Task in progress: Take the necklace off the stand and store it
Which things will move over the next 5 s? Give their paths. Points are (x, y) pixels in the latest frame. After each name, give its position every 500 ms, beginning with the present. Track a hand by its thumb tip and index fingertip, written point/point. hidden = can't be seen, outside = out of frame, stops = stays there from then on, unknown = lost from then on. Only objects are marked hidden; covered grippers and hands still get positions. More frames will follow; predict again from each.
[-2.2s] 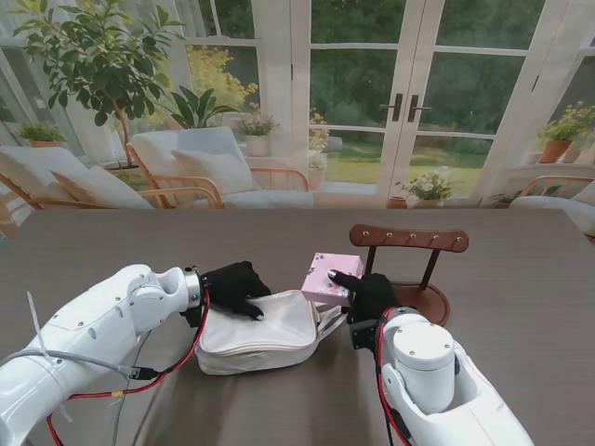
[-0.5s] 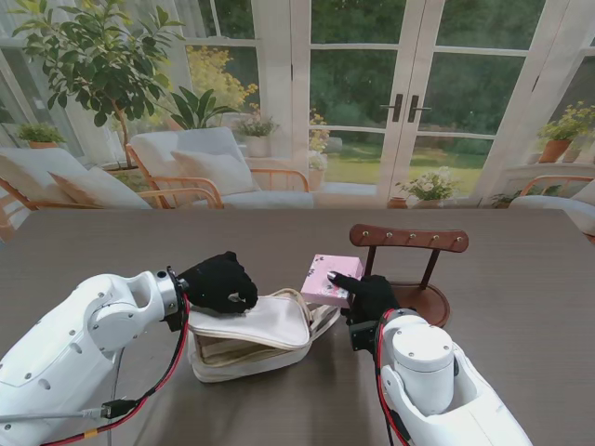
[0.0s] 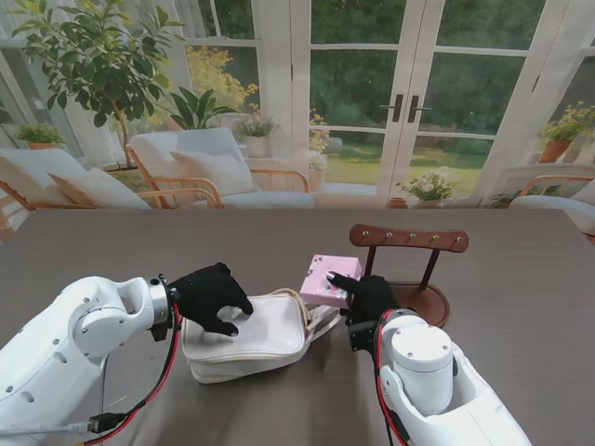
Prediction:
white zippered pouch: (249, 337) (249, 337) (250, 337) (250, 337) (250, 337) (250, 335) (250, 333) (250, 325) stops
pink jewelry box: (330, 281) (330, 281) (330, 281) (329, 281) (329, 280) (329, 277) (325, 275) (308, 284) (284, 297) (266, 309) (256, 314)
left hand: (235, 333)/(250, 312) (232, 347)/(256, 306) (237, 348)/(255, 314) (243, 349)/(254, 322) (247, 340)/(252, 318) (249, 316)/(248, 296) (245, 295)/(244, 276) (244, 277)/(242, 258) (249, 271)/(246, 252) stops
right hand: (328, 275)/(340, 297) (328, 275)/(340, 297) (328, 275)/(340, 298) (327, 276)/(340, 298) (327, 275)/(339, 297) (327, 272)/(338, 295) (324, 270)/(335, 295) (306, 282)/(318, 303) (280, 297)/(296, 313) (259, 311)/(281, 320) (248, 317)/(271, 323)

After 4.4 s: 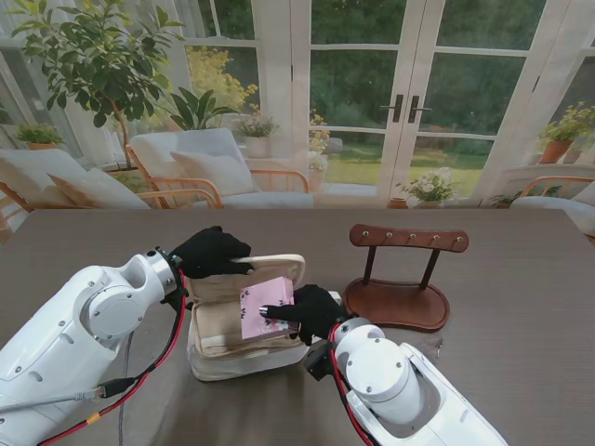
pink jewelry box: (268, 308) (258, 313) (248, 318) (244, 315) (242, 313) (244, 313) (247, 313) (252, 314) (257, 316) (255, 319) (255, 322)
right hand: (261, 310)/(283, 320) (250, 316)/(273, 323) (240, 321)/(263, 325) (236, 318)/(259, 323) (233, 316)/(256, 321) (237, 316)/(259, 317) (241, 316)/(262, 309) (248, 315)/(269, 301) (260, 317)/(278, 302) (263, 318)/(279, 305) (272, 308)/(290, 295)

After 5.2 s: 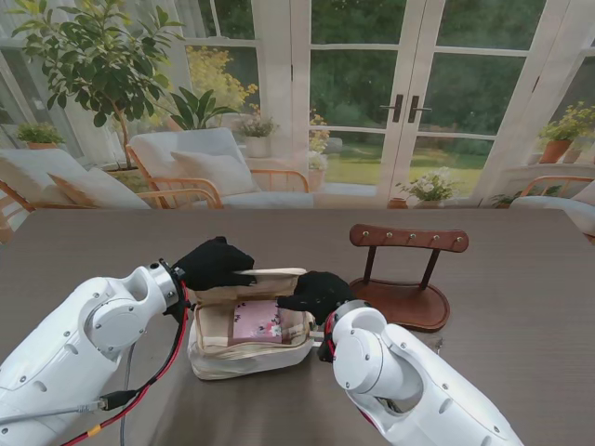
white zippered pouch: (250, 325) (251, 334) stops
left hand: (255, 282)/(252, 264) (258, 308)/(257, 289) (255, 339)/(255, 319) (243, 350)/(242, 330) (233, 346)/(233, 324) (223, 338)/(226, 313) (206, 329)/(208, 303) (180, 323)/(183, 293) (179, 322)/(190, 285) (190, 320)/(205, 282) (190, 319)/(203, 299)
right hand: (278, 302)/(297, 290) (283, 272)/(308, 261) (260, 277)/(280, 261) (250, 305)/(261, 283) (243, 318)/(251, 290) (235, 328)/(242, 295) (231, 337)/(235, 299) (234, 340)/(233, 302) (239, 338)/(237, 302) (244, 345)/(241, 304) (244, 361)/(240, 311)

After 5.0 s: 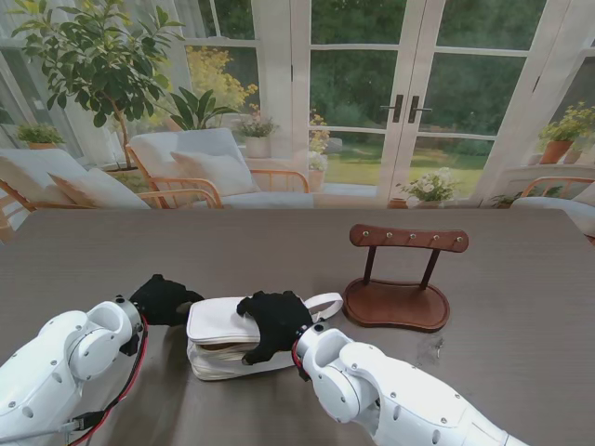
left hand: (190, 319)/(203, 299) (189, 321)/(201, 301) (186, 324)/(193, 307) (184, 330)/(188, 315) (182, 336)/(184, 322) (180, 342)/(181, 326) (179, 347)/(179, 332) (181, 357)/(181, 341) (190, 370)/(191, 351) (207, 376)/(209, 354) (219, 377)/(222, 354)
right hand: (244, 361)/(240, 311) (248, 366)/(240, 320) (248, 361)/(238, 317) (250, 361)/(237, 317) (251, 359)/(237, 317) (250, 353)/(236, 316) (249, 351)/(236, 316) (249, 351)/(236, 316) (248, 349)/(236, 316) stops

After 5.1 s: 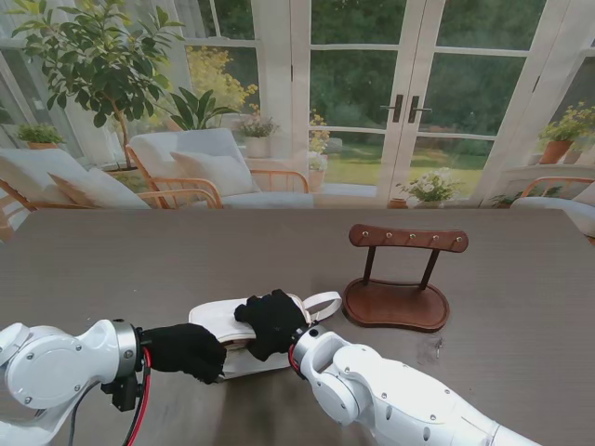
left hand: (221, 377)/(225, 354) (234, 386)/(237, 363) (243, 378)/(246, 356) (252, 368)/(253, 346) (261, 363)/(260, 342) (255, 365)/(258, 343) (234, 370)/(248, 346) (220, 366)/(235, 346) (212, 354)/(219, 344) (209, 332)/(218, 299) (212, 338)/(220, 298)
right hand: (247, 346)/(236, 315) (247, 345)/(236, 315) (248, 345)/(236, 314) (250, 346)/(236, 313) (250, 346)/(236, 312) (250, 346)/(237, 313) (248, 347)/(236, 314) (249, 352)/(237, 316) (251, 361)/(238, 319) (252, 361)/(239, 320) (259, 348)/(261, 314)

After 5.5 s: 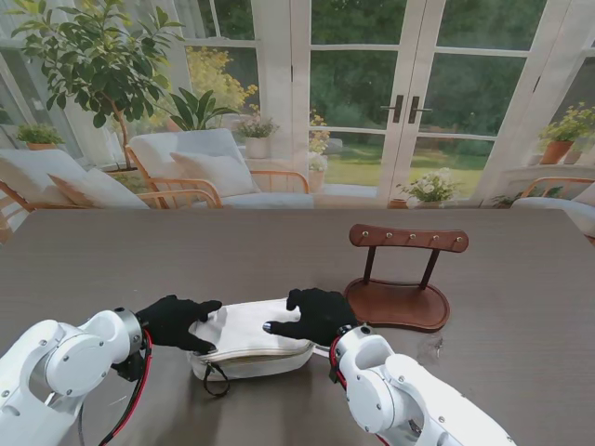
white zippered pouch: (252, 338) (252, 338) (250, 338) (248, 338) (246, 337) (242, 338) (238, 338) (235, 336) (238, 336) (242, 338) (243, 338)
left hand: (214, 349)/(220, 305) (214, 353)/(220, 308) (211, 356)/(216, 314) (208, 351)/(205, 304) (208, 351)/(196, 307) (212, 361)/(197, 323) (218, 374)/(201, 342) (227, 376)/(213, 341) (230, 373)/(220, 338) stops
right hand: (265, 327)/(289, 306) (288, 334)/(315, 316) (284, 337)/(311, 318) (287, 336)/(309, 316) (285, 337)/(302, 314) (276, 326)/(286, 298) (265, 310)/(267, 278) (248, 306)/(258, 271) (242, 307)/(261, 271) (258, 307)/(280, 277) (271, 298)/(296, 277)

